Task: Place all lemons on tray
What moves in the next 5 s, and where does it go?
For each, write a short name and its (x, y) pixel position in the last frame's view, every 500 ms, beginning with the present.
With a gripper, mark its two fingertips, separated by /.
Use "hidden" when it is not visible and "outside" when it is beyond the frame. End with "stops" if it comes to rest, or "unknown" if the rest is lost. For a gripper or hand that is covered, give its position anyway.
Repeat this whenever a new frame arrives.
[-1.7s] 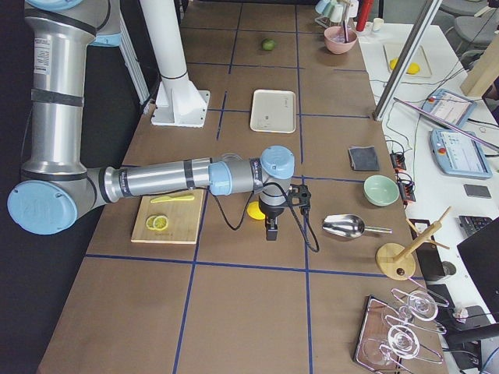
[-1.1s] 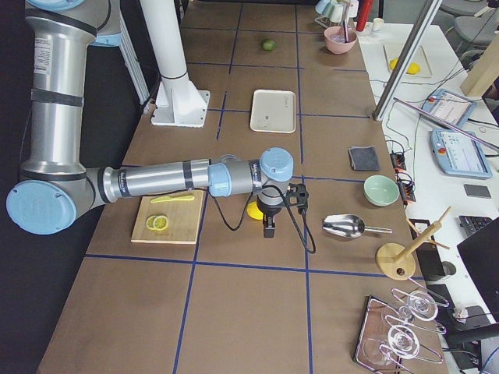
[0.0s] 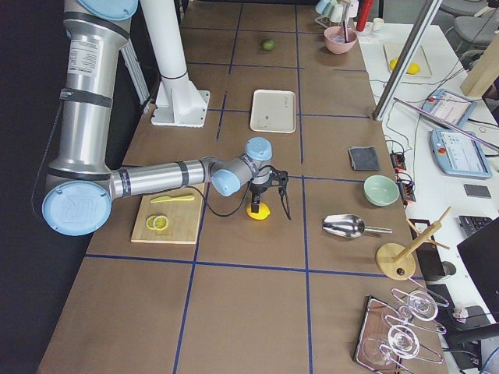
yellow lemon: (258, 210) (258, 210) (262, 199) (266, 185) (268, 164) (270, 141) (273, 119) hidden hidden hidden hidden
robot's left gripper: outside/(272, 0) outside/(272, 0) outside outside outside outside outside outside/(273, 2) (273, 9)/(271, 15) (268, 22)/(268, 29) (266, 32)/(265, 40)
robot's right gripper: (259, 192)/(256, 211) (258, 198)/(255, 217) (258, 205)/(255, 222) (264, 188)/(262, 201) (273, 127)/(270, 140) (275, 108)/(271, 119) (275, 111)/(270, 121) (273, 110)/(268, 122) (277, 100)/(270, 116) (286, 115)/(279, 133) (286, 126)/(279, 146)

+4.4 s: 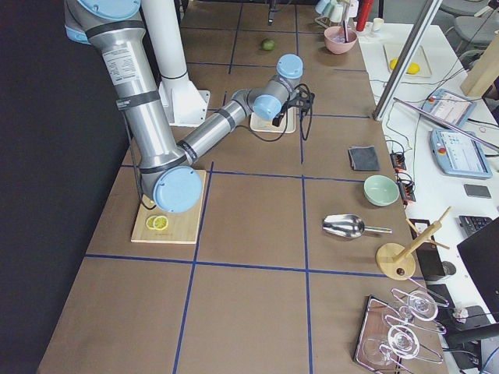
green lemon: (267, 44) (267, 44) (267, 44) (268, 44) (273, 45) (276, 50) (273, 69) (271, 88) (269, 96) stops
robot's left gripper: (269, 19)/(269, 26) (267, 29)/(266, 37) (267, 37)/(265, 45) (266, 41)/(265, 49) (267, 43)/(266, 48) (275, 49)/(276, 52) (274, 80)/(275, 85) (269, 92)/(269, 97) (269, 94)/(269, 100) (271, 89)/(272, 97) (279, 60)/(281, 65)
robot's right gripper: (286, 107)/(277, 125) (286, 125)/(279, 145) (286, 127)/(279, 146) (286, 127)/(279, 147) (286, 128)/(279, 147) (286, 128)/(279, 147) (285, 128)/(279, 147) (285, 127)/(279, 146) (285, 126)/(279, 146) (285, 125)/(279, 145) (292, 135)/(286, 156)

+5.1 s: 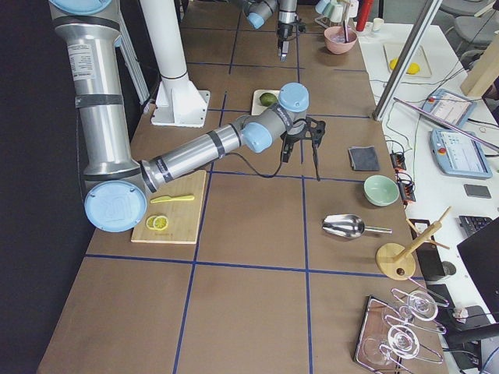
robot's left gripper: (279, 56)/(282, 61) (281, 24)/(280, 29) outside/(283, 2) outside outside outside stops
robot's right gripper: (293, 138)/(287, 159) (294, 175)/(291, 199) (285, 213)/(289, 239) (273, 224)/(277, 250) (276, 220)/(277, 246) stops

